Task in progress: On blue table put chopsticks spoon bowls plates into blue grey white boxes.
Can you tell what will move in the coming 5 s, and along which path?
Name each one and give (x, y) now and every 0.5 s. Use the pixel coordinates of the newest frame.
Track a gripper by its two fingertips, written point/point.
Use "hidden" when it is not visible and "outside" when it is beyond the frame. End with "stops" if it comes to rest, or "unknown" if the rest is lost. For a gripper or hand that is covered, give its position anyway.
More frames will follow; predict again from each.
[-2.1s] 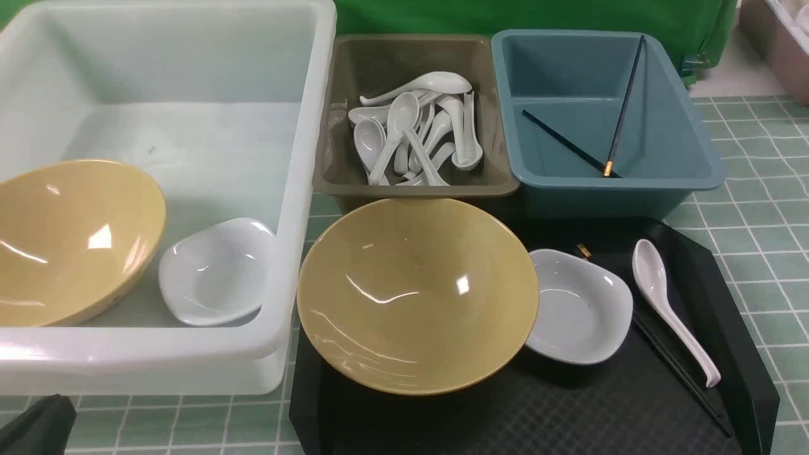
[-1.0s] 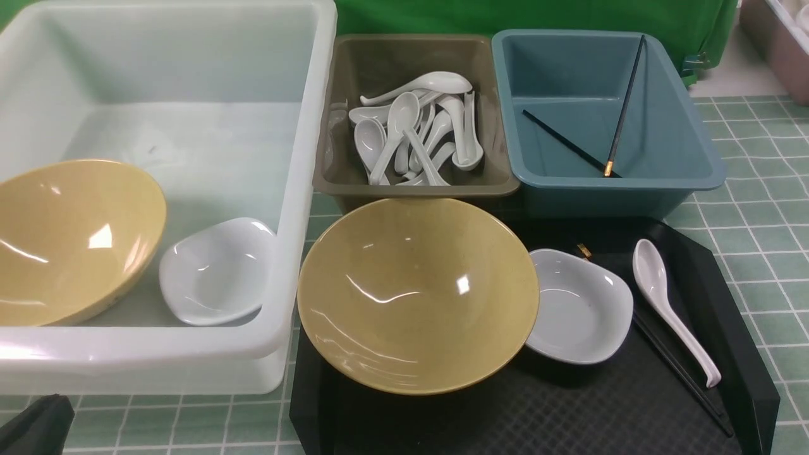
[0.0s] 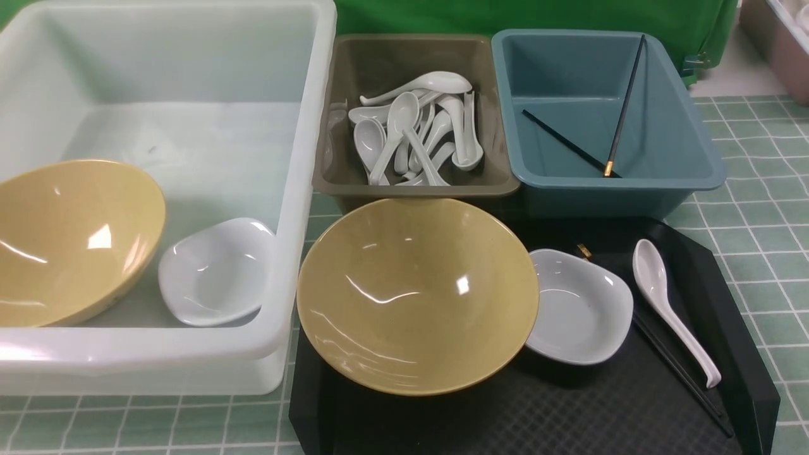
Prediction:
large yellow bowl: (418, 296) (418, 296) (418, 296) (418, 296) (432, 308) (492, 353) (485, 345) (444, 296) (355, 185) (156, 107) (79, 201)
small white dish: (571, 306) (571, 306) (571, 306) (571, 306) (577, 305) (604, 302) stops
robot's left gripper: outside outside (183, 113)/(183, 113) (463, 286)/(463, 286) (504, 355)/(504, 356) (531, 316)/(531, 316) (399, 242)/(430, 265) (410, 284)/(421, 293) (422, 156)/(423, 156) outside outside
robot's right gripper: outside outside outside (668, 454)/(672, 450) (662, 431)/(666, 425) (660, 422)/(665, 416) (659, 414)/(663, 408) (657, 414)/(663, 407) (656, 410)/(663, 403) stops

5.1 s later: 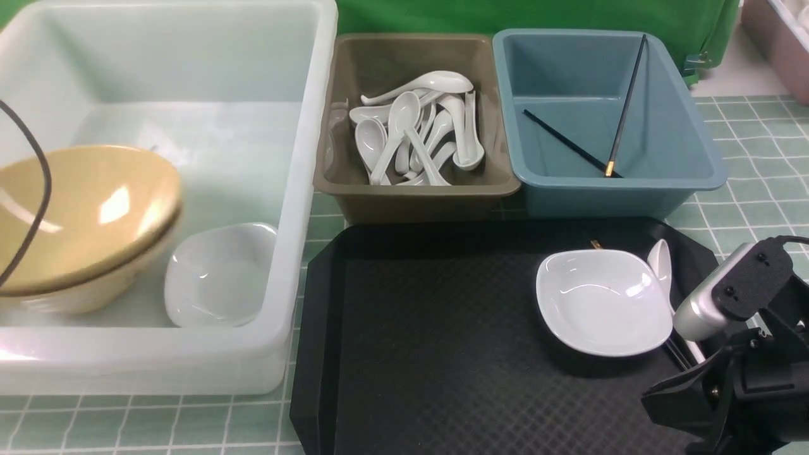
large yellow bowl: (63, 220) (52, 236) stops
small white dish: (604, 302) (604, 302) (604, 302) (594, 306) (473, 279) (324, 243) (206, 216) (213, 252) (216, 274) stops
white soup spoon: (674, 306) (674, 306) (674, 306) (662, 303) (657, 302) (655, 301) (654, 301) stops
robot's left gripper: outside outside (63, 198)/(63, 198) (26, 263)/(26, 263) outside outside outside outside outside outside outside
robot's right gripper: (650, 408)/(659, 399) (652, 388)/(664, 378) (664, 292)/(700, 289) (634, 312)/(661, 310) (622, 273)/(629, 272) (296, 98)/(304, 93) (257, 188)/(269, 183) (290, 144)/(321, 122) (616, 335)/(643, 324) (617, 279)/(646, 270) (615, 292)/(635, 287)

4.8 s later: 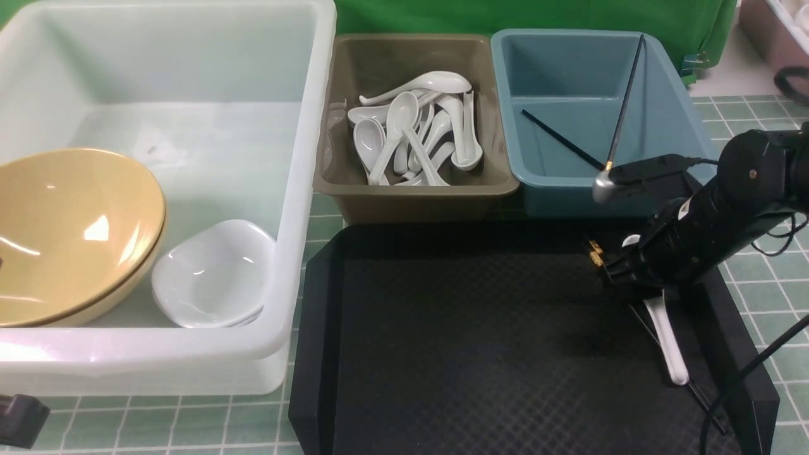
white soup spoon: (654, 301) (648, 297) (655, 299) (650, 303) (669, 279) (529, 80) (435, 107) (424, 132) stops
pair of black chopsticks: (656, 335) (649, 330) (651, 336) (650, 337) (652, 338) (652, 339) (652, 339) (651, 339) (603, 354) (585, 159) (585, 78)
robot's right gripper: (616, 296)/(642, 289) (623, 290)/(629, 288) (654, 273)/(658, 271) (645, 301)/(672, 294) (664, 281)/(672, 278) outside (423, 127)/(453, 106) (624, 306)/(655, 290) (578, 338)/(587, 331) (571, 162)/(583, 153) (574, 94)/(589, 92)

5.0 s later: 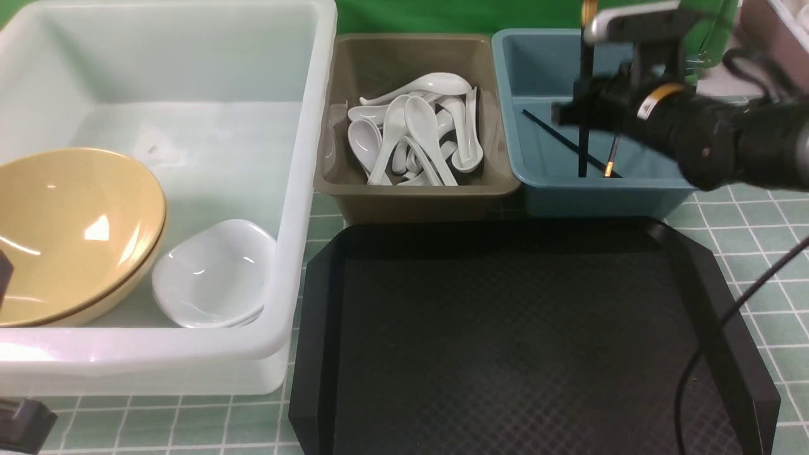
pair of black chopsticks: (585, 78) (571, 126) (565, 145) stops
robot's left gripper: outside (8, 265)/(8, 265) outside (41, 295)/(41, 295) (118, 361)/(118, 361) (147, 402)/(147, 402) (155, 416)/(155, 416) (156, 418)/(157, 418) (156, 418)/(157, 418) (156, 418)/(156, 418) (140, 430)/(140, 430)
robot's right gripper: (574, 94)/(589, 92) (577, 97)/(599, 94) (680, 63)/(684, 61) outside outside outside outside stops

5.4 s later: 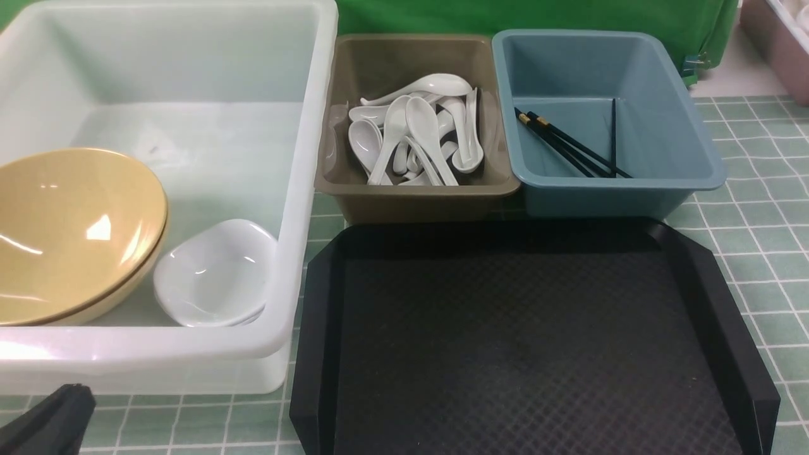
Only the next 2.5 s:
robot's left gripper: (85, 394)/(85, 394) (74, 410)/(74, 410) stops

